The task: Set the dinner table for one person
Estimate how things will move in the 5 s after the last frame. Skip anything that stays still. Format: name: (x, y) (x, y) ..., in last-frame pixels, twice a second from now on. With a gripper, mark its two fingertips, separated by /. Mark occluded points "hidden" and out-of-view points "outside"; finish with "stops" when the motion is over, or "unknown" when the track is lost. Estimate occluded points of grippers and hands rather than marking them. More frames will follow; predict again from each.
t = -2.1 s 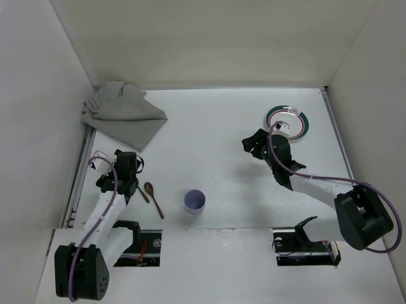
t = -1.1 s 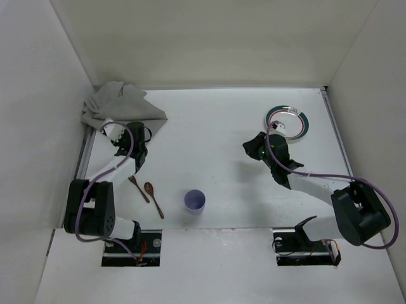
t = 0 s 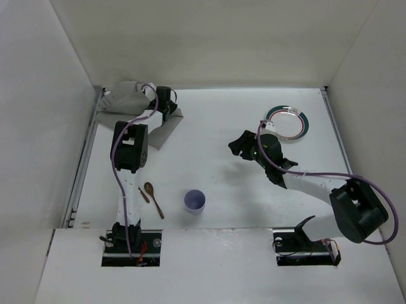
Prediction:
grey cloth placemat: (139, 114) (165, 116) (167, 117) (167, 117) (167, 117) (166, 117) (165, 117) (164, 117) (176, 94) (191, 89) (195, 130)
robot's left gripper: (171, 109)/(174, 107) (199, 115)/(204, 112) (186, 99)/(199, 95) (181, 99)/(193, 96) (183, 99)/(186, 98) (180, 99)/(183, 99) (180, 101)/(182, 100) (177, 100)/(179, 99) (160, 73)/(161, 73) (136, 77)/(138, 76) (145, 146)/(147, 145)
robot's right gripper: (230, 144)/(240, 146) (231, 143)/(241, 145) (233, 141)/(244, 145) (231, 142)/(243, 146) (225, 145)/(238, 148) (199, 145)/(207, 150) (181, 145)/(188, 151) (180, 146)/(180, 147) (203, 100)/(203, 100) (220, 91)/(220, 91) (230, 156)/(230, 156)

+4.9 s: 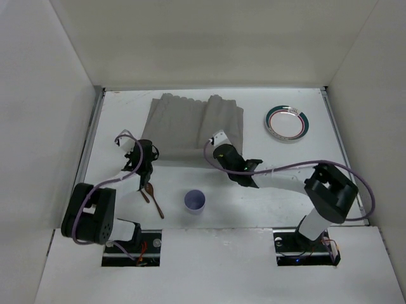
grey cloth placemat: (194, 129) (198, 135) (199, 139) (199, 139) (200, 137) (201, 136) (203, 136) (204, 135) (210, 134) (213, 137) (214, 137)
robot's left gripper: (146, 151)/(147, 150) (144, 145)/(148, 141) (152, 134)/(164, 127) (162, 122)/(170, 117) (156, 124)/(160, 121) (153, 127)/(159, 122) (143, 153)/(154, 144) (144, 160)/(148, 156) (159, 160)/(161, 158) (158, 166)/(161, 164) (155, 151)/(166, 144)
robot's right gripper: (229, 156)/(229, 156) (237, 160)/(250, 158) (243, 134)/(252, 137) (241, 123)/(246, 126) (252, 122)/(252, 122) (255, 121)/(263, 126) (250, 161)/(261, 166) (251, 166)/(252, 167) (263, 158)/(264, 158) (266, 161)/(269, 164) (269, 142)/(278, 149)

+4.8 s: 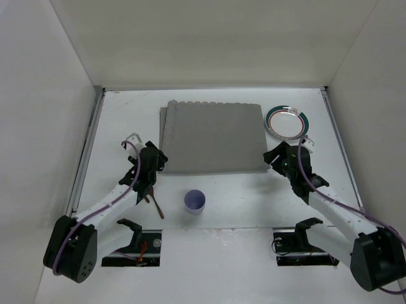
green-rimmed white plate: (287, 123) (287, 123) (287, 123) (285, 121) (259, 109) (223, 122) (208, 137) stops
purple cup: (195, 201) (195, 201) (195, 201) (195, 201) (195, 201) (195, 201) (195, 201) (195, 201) (195, 201) (195, 201) (223, 135)
robot's left gripper: (151, 158)/(161, 152) (156, 149)/(168, 144) stops
robot's right gripper: (265, 154)/(274, 161) (280, 133)/(281, 135) (296, 137)/(300, 144) (296, 136)/(297, 138) (294, 120)/(294, 120) (227, 135)/(227, 135) (226, 138)/(226, 138) (233, 135)/(241, 140) (202, 174)/(210, 169) (200, 193)/(205, 189) (215, 145)/(215, 145)

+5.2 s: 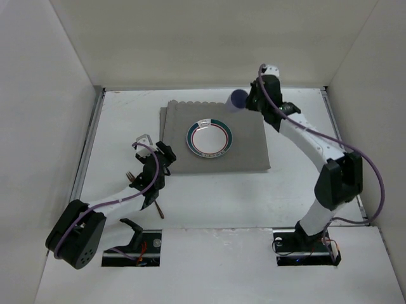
purple cup: (237, 101) (247, 102) (246, 110) stops
wooden spoon: (154, 199) (154, 199) (154, 199) (154, 199) (154, 199) (154, 199) (154, 199) (155, 199) (157, 197) (188, 169) (227, 144)
robot's left gripper: (156, 152)/(168, 146) (157, 153)/(169, 147) (157, 154)/(169, 148) (156, 152)/(167, 147) (158, 157)/(161, 156) (145, 193)/(151, 189) (150, 202)/(157, 198) (154, 201)/(158, 198) (156, 200)/(158, 199) (178, 164)/(180, 163) (233, 139)/(236, 139)
robot's right gripper: (247, 100)/(247, 100) (257, 107)/(257, 107) (253, 106)/(258, 107) (257, 91)/(270, 94) (250, 134)/(252, 134) (242, 143)/(247, 144) (240, 143)/(246, 144) (240, 143)/(245, 144) (244, 140)/(250, 141) (245, 141)/(251, 142) (270, 136)/(277, 140)

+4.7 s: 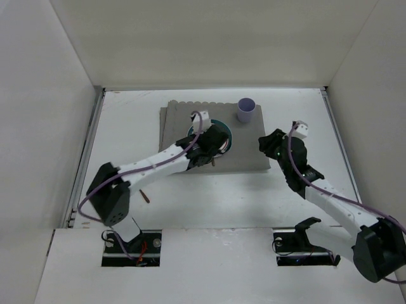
wooden spoon: (211, 148) (238, 141) (245, 142) stops
wooden fork: (138, 187) (138, 187) (138, 187) (138, 187) (138, 187) (138, 187) (138, 187) (139, 186) (161, 156) (177, 144) (181, 142)
robot's left gripper: (209, 147)/(211, 146) (242, 139)/(244, 138) (242, 144)/(244, 144) (244, 145)/(247, 145) (232, 144)/(242, 143) (146, 169)/(155, 163) (134, 189)/(140, 184) (138, 188)/(140, 186) (155, 156)/(157, 155) (181, 142)/(183, 142) (180, 142)/(182, 142)
robot's right gripper: (260, 138)/(267, 141) (270, 137)/(277, 141) (269, 138)/(276, 142) (268, 137)/(275, 142) (269, 137)/(276, 142) (266, 140)/(273, 144) (263, 140)/(270, 145) (263, 139)/(270, 144) (262, 140)/(270, 144) (261, 140)/(269, 145) (259, 141)/(267, 145)

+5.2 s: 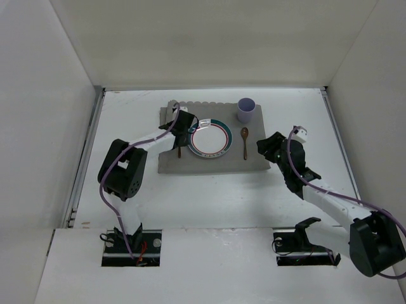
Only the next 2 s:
robot's left gripper: (179, 142)/(181, 142) (176, 146)/(182, 146) (159, 139)/(182, 134) (130, 171)/(148, 156) (128, 180)/(143, 162)
robot's right gripper: (258, 141)/(266, 146) (258, 141)/(266, 146) (266, 140)/(268, 141) (284, 141)/(290, 146) (289, 140)/(296, 147)

